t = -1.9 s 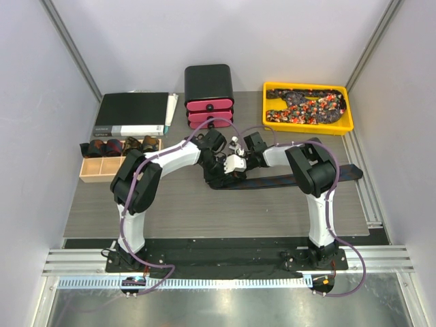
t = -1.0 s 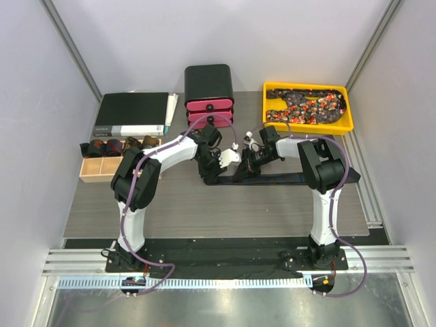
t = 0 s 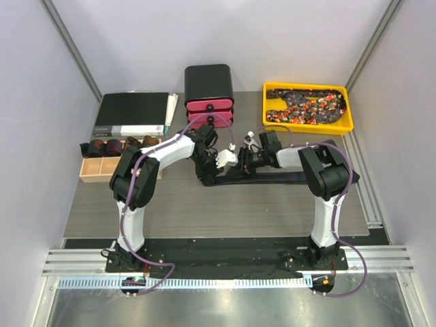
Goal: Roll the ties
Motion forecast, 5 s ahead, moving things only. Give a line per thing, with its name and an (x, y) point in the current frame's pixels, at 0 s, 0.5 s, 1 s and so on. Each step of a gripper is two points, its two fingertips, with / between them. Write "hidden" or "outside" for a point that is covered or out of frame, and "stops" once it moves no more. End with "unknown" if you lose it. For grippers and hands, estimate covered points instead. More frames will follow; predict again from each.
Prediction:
robot's left gripper: (209, 179)/(209, 183) (208, 179)/(208, 184) (208, 179)/(209, 184) (200, 176)/(203, 190) (192, 161)/(201, 183) (199, 159)/(209, 178) (209, 165)/(213, 181) (208, 174)/(210, 183) (208, 176)/(209, 182) (206, 174)/(208, 184) (207, 171)/(209, 185)
robot's right gripper: (227, 175)/(229, 177) (213, 176)/(217, 179) (212, 178)/(213, 179) (216, 180)/(217, 180) (217, 179)/(218, 179) (218, 179)/(218, 179) (218, 179)/(218, 179) (218, 178)/(218, 178) (217, 174)/(220, 175) (219, 176)/(220, 176) (222, 177)/(222, 177)

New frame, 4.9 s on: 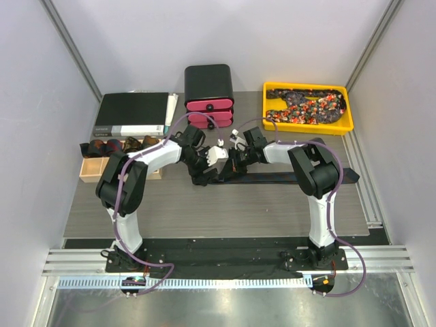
robot's left gripper: (204, 171)/(207, 185) (211, 174)/(212, 181) (222, 172)/(223, 179) (221, 176)/(222, 182) (221, 177)/(222, 182) (221, 178)/(222, 182) (220, 178)/(221, 183) (219, 179)/(220, 183) (219, 178)/(220, 184) (204, 177)/(208, 191) (207, 175)/(216, 188)
robot's right gripper: (222, 177)/(222, 177) (221, 177)/(221, 177) (220, 178)/(220, 178) (221, 178)/(221, 179) (227, 168)/(229, 171) (222, 172)/(225, 174) (220, 176)/(223, 179) (220, 178)/(223, 180) (221, 180)/(221, 180) (222, 182)/(222, 182) (225, 185)/(225, 185)

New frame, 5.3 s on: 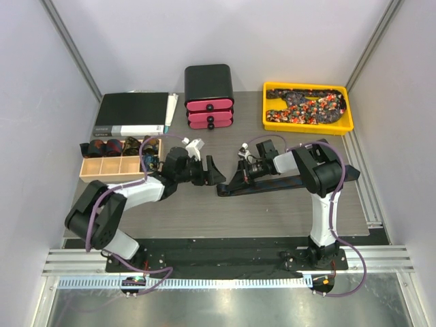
robot's left gripper: (212, 177)/(225, 178) (212, 183)/(224, 187) (215, 194)/(225, 208) (221, 190)/(228, 201) (227, 191)/(229, 198) (231, 190)/(234, 197) (233, 190)/(236, 197) (232, 189)/(235, 196) (219, 189)/(226, 201) (235, 186)/(241, 197) (236, 188)/(240, 199)
robot's right gripper: (228, 190)/(228, 190) (228, 191)/(228, 191) (229, 194)/(229, 194) (230, 194)/(230, 194) (231, 193)/(231, 193) (236, 188)/(239, 191) (239, 184)/(242, 188) (240, 188)/(240, 189) stops

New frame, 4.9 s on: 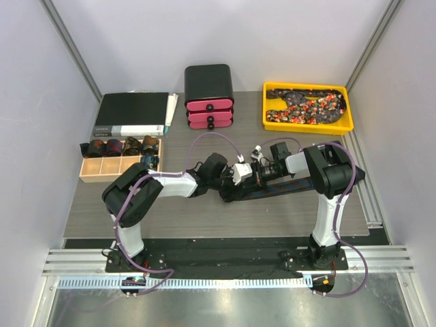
robot's left gripper: (237, 188)/(241, 198) (236, 190)/(239, 196) (237, 186)/(239, 192) (230, 183)/(233, 190) (226, 182)/(229, 188) (224, 179)/(227, 184) (225, 177)/(226, 183) (225, 184)/(225, 191) stops
robot's right gripper: (240, 192)/(240, 192) (239, 191)/(240, 191) (252, 182)/(253, 183) (247, 186)/(248, 187) (246, 176)/(248, 178) (248, 187)/(249, 188) (247, 186)/(248, 187) (246, 185)/(248, 187) (235, 176)/(238, 180) (227, 180)/(231, 185) (228, 184)/(228, 184)

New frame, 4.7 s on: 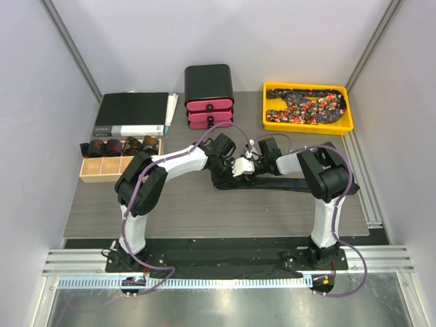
robot's left gripper: (225, 182)/(226, 189) (223, 180)/(226, 190) (221, 172)/(228, 190) (227, 178)/(233, 193) (230, 185)/(232, 191) (233, 184)/(235, 190) (236, 182)/(238, 189) (227, 180)/(233, 195) (220, 160)/(231, 180) (226, 178)/(234, 197) (234, 182)/(240, 195)
robot's right gripper: (227, 182)/(229, 185) (230, 185)/(231, 185) (233, 186)/(233, 186) (234, 186)/(234, 186) (235, 186)/(236, 187) (245, 182)/(249, 186) (241, 180)/(245, 184) (242, 182)/(243, 182) (243, 182)/(243, 183) (241, 184)/(242, 184) (240, 188)/(241, 188)

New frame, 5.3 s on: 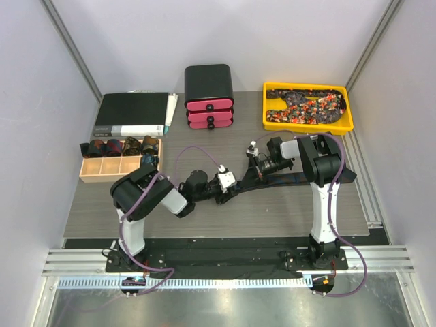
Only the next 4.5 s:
robot's left gripper: (235, 184)/(239, 193) (235, 185)/(237, 192) (232, 188)/(234, 194) (232, 189)/(234, 195) (232, 189)/(234, 195) (224, 184)/(234, 201) (234, 182)/(240, 194) (237, 185)/(240, 191) (238, 185)/(241, 191) (229, 181)/(237, 195)
robot's right gripper: (240, 188)/(240, 189) (246, 185)/(250, 189) (242, 184)/(246, 187) (240, 183)/(244, 187) (238, 185)/(238, 185) (240, 187)/(240, 187) stops

